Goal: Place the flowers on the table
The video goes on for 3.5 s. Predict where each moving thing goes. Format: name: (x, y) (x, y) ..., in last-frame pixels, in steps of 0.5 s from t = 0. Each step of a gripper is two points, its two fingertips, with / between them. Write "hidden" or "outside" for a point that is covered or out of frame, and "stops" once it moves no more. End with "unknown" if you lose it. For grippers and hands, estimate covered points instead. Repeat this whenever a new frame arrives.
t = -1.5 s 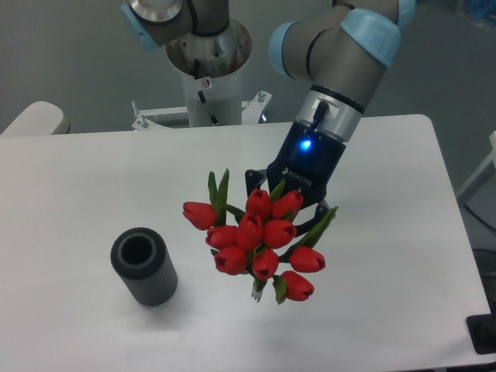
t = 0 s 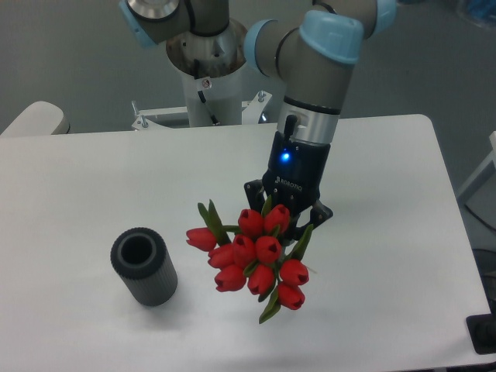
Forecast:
red tulip bouquet: (254, 256) (268, 234) (274, 229) (270, 243) (268, 253) (267, 258) stops
gripper: (278, 260)/(267, 254) (292, 236)/(283, 232) (303, 207)/(295, 202) (287, 228)/(281, 222) (283, 243)/(277, 237) (295, 256)/(268, 228) (295, 273)/(258, 250) (305, 249)/(264, 221)

